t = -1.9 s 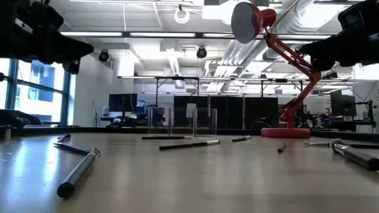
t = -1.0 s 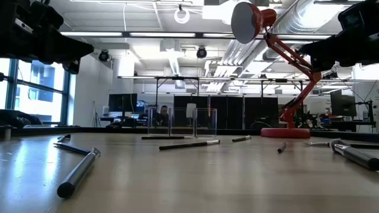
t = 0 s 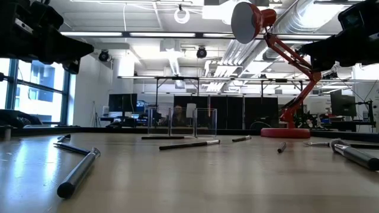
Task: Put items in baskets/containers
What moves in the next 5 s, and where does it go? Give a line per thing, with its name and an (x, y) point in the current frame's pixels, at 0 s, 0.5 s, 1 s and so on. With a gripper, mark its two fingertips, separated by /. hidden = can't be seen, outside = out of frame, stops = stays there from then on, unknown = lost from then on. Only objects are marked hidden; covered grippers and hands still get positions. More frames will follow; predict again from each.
robot's left gripper: (92, 51)/(92, 51) (92, 51)/(92, 51) (90, 49)/(90, 49) (113, 39)/(113, 39) (139, 62)/(139, 62) (78, 99)/(79, 99) (43, 128)/(56, 127) (54, 132)/(68, 131) (53, 134)/(67, 133) (52, 136)/(66, 135) (48, 143)/(62, 143)

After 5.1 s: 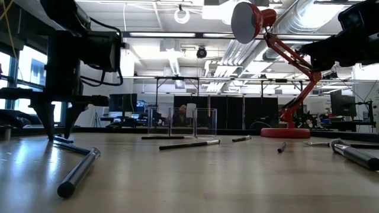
black makeup brush with dark bristles: (62, 140) (54, 139) (66, 139) (76, 140) (76, 140) (77, 140) (78, 140) (84, 139) (92, 138) stops
robot's left gripper: (49, 140)/(62, 141) (60, 141)/(62, 141) (81, 129)/(81, 129) (93, 123)/(93, 123) (95, 134)/(104, 133) (88, 135)/(100, 135) (88, 146)/(94, 147) (95, 143)/(96, 143) (112, 131)/(112, 131) (112, 132)/(112, 132) (159, 91)/(159, 91)

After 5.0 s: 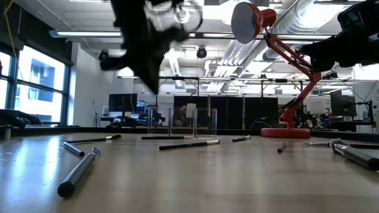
black makeup brush with dark bristles: (94, 140) (94, 140) (94, 140) (94, 140) (96, 140) (97, 140) (128, 142) (153, 145) (159, 146) (164, 146) (165, 146)
black brush with silver ferrule: (189, 145) (189, 145) (189, 145) (189, 145) (189, 145) (189, 145) (199, 146) (232, 148) (260, 151) (265, 152) (264, 152)
robot's left gripper: (159, 91)/(159, 91) (168, 38)/(168, 38) (108, 105)/(108, 105) (82, 113)/(82, 113) (86, 131)/(88, 131) (81, 149)/(87, 150) (110, 144)/(110, 144) (130, 146)/(130, 146) (130, 146)/(130, 146) (140, 143)/(140, 143) (142, 142)/(142, 142)
robot's right gripper: (304, 49)/(304, 49) (304, 49)/(303, 49) (294, 29)/(294, 29) (290, 90)/(290, 90) (283, 88)/(283, 89) (292, 94)/(292, 94) (269, 86)/(268, 86) (237, 120)/(232, 117) (220, 150)/(213, 141) (216, 152)/(210, 143) (217, 157)/(216, 156)

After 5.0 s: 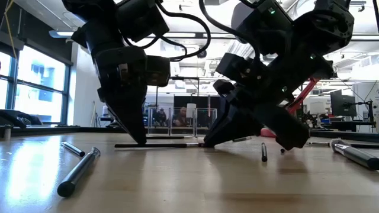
black makeup brush with dark bristles: (165, 146) (174, 144) (181, 139) (178, 123) (171, 113) (168, 109) (166, 105) (164, 104) (181, 95) (165, 73) (157, 65)
small black makeup brush: (284, 147) (283, 147) (282, 147) (282, 147) (282, 147) (282, 147) (282, 147) (282, 147) (297, 147) stops
robot's left gripper: (142, 142)/(142, 142) (151, 134)/(151, 134) (160, 119)/(162, 116) (158, 120)/(162, 115) (163, 125)/(166, 122) (169, 119)/(170, 118) (169, 119)/(169, 119) (173, 119)/(173, 119) (197, 102)/(197, 102) (178, 70)/(178, 70) (170, 69)/(170, 69)
robot's right gripper: (217, 157)/(216, 156) (216, 145)/(216, 145) (219, 133)/(219, 133) (217, 115)/(217, 115) (210, 106)/(210, 106) (206, 98)/(206, 98) (209, 99)/(208, 99) (266, 140)/(261, 134) (308, 130)/(308, 130) (302, 84)/(302, 85) (283, 82)/(283, 82)

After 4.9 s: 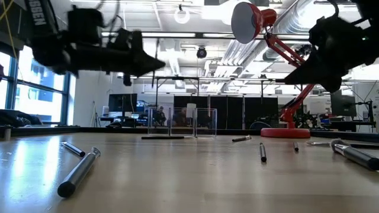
black makeup brush with dark bristles: (155, 63) (166, 73) (168, 83) (168, 97) (167, 103) (167, 108) (168, 110) (167, 111) (166, 112) (165, 114) (163, 116)
robot's left gripper: (166, 66)/(166, 66) (175, 76)/(175, 75) (177, 85)/(177, 85) (176, 93)/(176, 93) (175, 98)/(175, 97) (173, 106)/(173, 105) (174, 104)/(175, 103) (183, 102)/(184, 101) (184, 105)/(186, 100) (183, 100)/(186, 95) (178, 75)/(184, 69)
robot's right gripper: (285, 81)/(285, 81) (279, 86)/(279, 86) (278, 88)/(278, 88) (277, 89)/(277, 89) (277, 89)/(277, 89) (277, 90)/(277, 90) (280, 93)/(280, 94) stops

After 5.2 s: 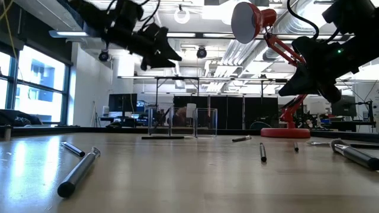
small black makeup brush: (296, 147) (296, 147) (296, 147) (296, 147) (296, 147) (296, 147) (296, 147) (296, 147) (296, 147) (286, 146) (269, 145)
thick black powder brush: (355, 154) (355, 154) (355, 154) (355, 154) (355, 154) (355, 154) (355, 154) (355, 154) (355, 154) (348, 153) (338, 151)
robot's left gripper: (176, 66)/(182, 60) (184, 51)/(185, 50) (134, 76)/(134, 76) (98, 99)/(98, 99) (103, 112)/(103, 112) (110, 110)/(110, 110) stops
robot's right gripper: (280, 94)/(280, 94) (280, 94)/(280, 94) (280, 94)/(280, 94) (267, 70)/(267, 70) (298, 73)/(298, 73) outside outside outside outside (346, 120)/(350, 121) (250, 55)/(251, 56)

